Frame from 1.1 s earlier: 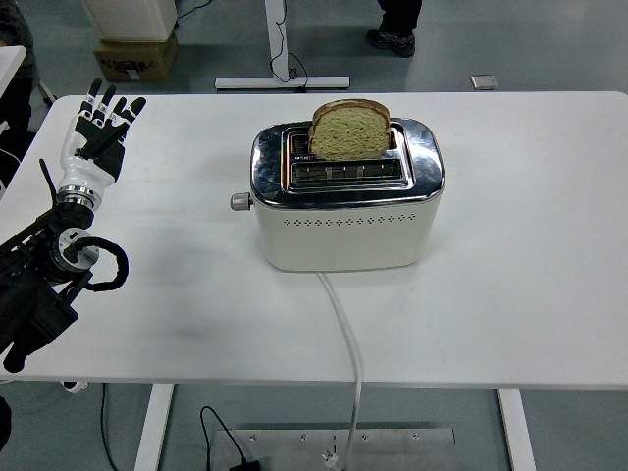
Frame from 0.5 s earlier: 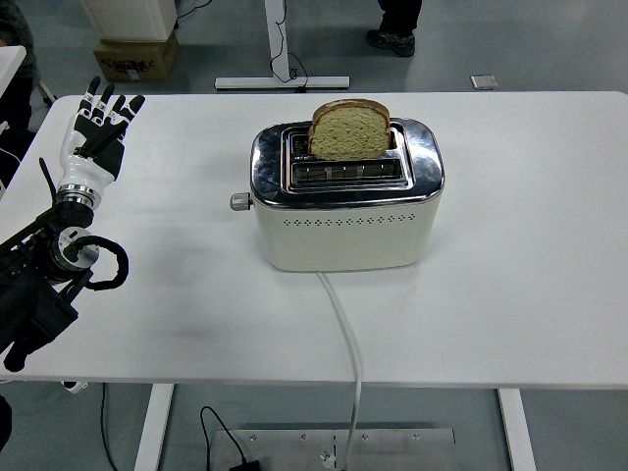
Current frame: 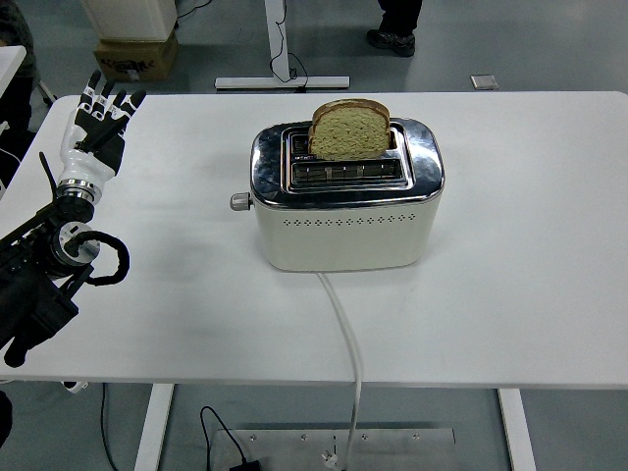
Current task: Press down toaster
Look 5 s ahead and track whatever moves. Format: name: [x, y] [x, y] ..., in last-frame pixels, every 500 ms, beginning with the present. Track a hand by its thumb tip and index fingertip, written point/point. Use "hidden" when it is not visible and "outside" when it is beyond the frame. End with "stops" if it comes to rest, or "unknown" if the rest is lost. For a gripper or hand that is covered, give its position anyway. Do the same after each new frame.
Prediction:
black and white robot hand: [143, 92]/[98, 72] [138, 91]/[93, 71] [136, 92]/[89, 70] [143, 102]/[96, 65] [152, 134]/[117, 66] [146, 185]/[135, 94] [147, 238]/[164, 144] [168, 266]/[200, 175] [188, 276]/[222, 188] [197, 284]/[234, 197] [202, 290]/[240, 204]

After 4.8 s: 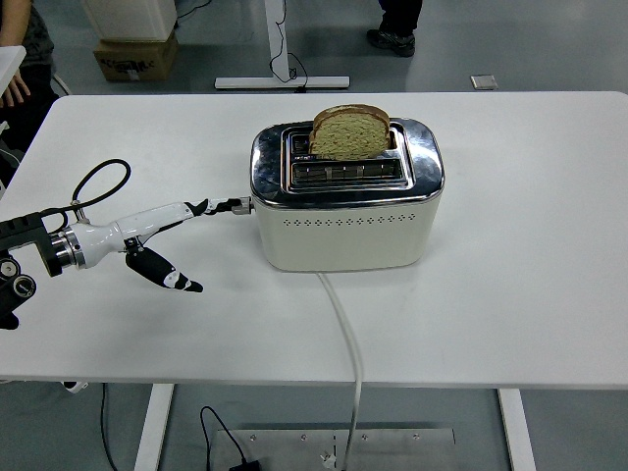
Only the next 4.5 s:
silver toaster lever: [241, 205] [243, 210] [246, 217] [247, 222] [247, 222] [243, 208] [241, 202] stops
slice of bread: [349, 137] [350, 143] [351, 150] [350, 154] [351, 152] [354, 139] [355, 133] stops
black and white robot hand: [202, 288]/[240, 202] [204, 293]/[242, 206] [211, 299]/[247, 213] [209, 304]/[244, 220] [204, 306]/[238, 221] [201, 299]/[231, 215] [188, 236]/[197, 146] [153, 151]/[132, 63] [119, 100]/[73, 34] [124, 99]/[73, 56]

